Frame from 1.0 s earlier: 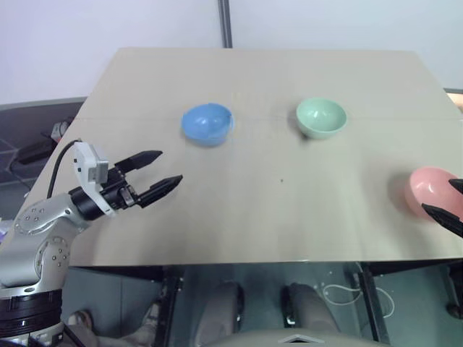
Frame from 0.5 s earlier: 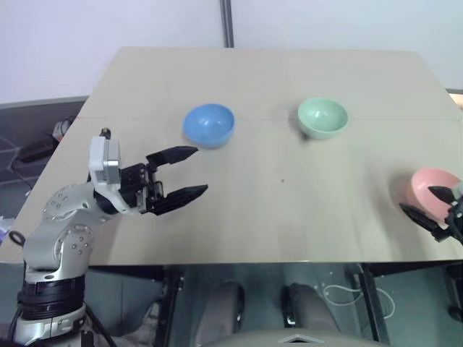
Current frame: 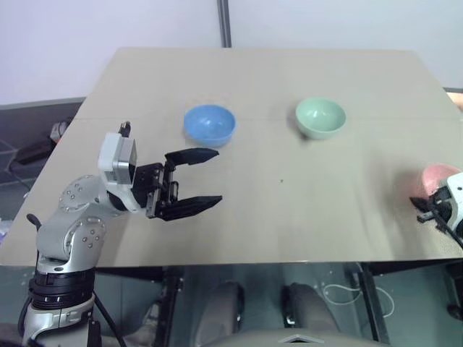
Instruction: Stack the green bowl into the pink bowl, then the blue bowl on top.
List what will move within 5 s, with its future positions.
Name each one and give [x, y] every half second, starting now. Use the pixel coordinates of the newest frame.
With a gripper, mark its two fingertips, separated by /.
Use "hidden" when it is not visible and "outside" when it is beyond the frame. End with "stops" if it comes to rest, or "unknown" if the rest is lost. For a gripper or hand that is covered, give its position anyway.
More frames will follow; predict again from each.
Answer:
pink bowl: [444, 188] [323, 164] [293, 164] [287, 164] [287, 164] [286, 163] [285, 161] [294, 164] stops
green bowl: [321, 118] [321, 118] [321, 118] [317, 116] [325, 109] [321, 103] [280, 159] [295, 161] stops
blue bowl: [208, 126] [208, 126] [208, 126] [203, 126] [202, 126] [203, 125] [207, 124] [212, 122] [233, 113] [292, 117] [296, 154]
left gripper: [219, 153]/[223, 197] [199, 147]/[215, 175] [191, 144]/[212, 170] [197, 147]/[212, 179] [190, 152]/[207, 185] [189, 146]/[211, 173] [192, 132]/[213, 154] [212, 130]/[217, 144] [230, 130]/[234, 139] [291, 135]/[292, 151] [294, 130]/[286, 167]
right gripper: [409, 197]/[427, 194] [303, 183]/[318, 179] [284, 184]/[298, 165] [311, 149]/[325, 127] [315, 136]/[321, 128] [310, 133]/[319, 121] [287, 177]/[296, 149] [306, 167]/[325, 141] [326, 174]/[352, 151] [362, 209]/[392, 190] [361, 205]/[391, 185]

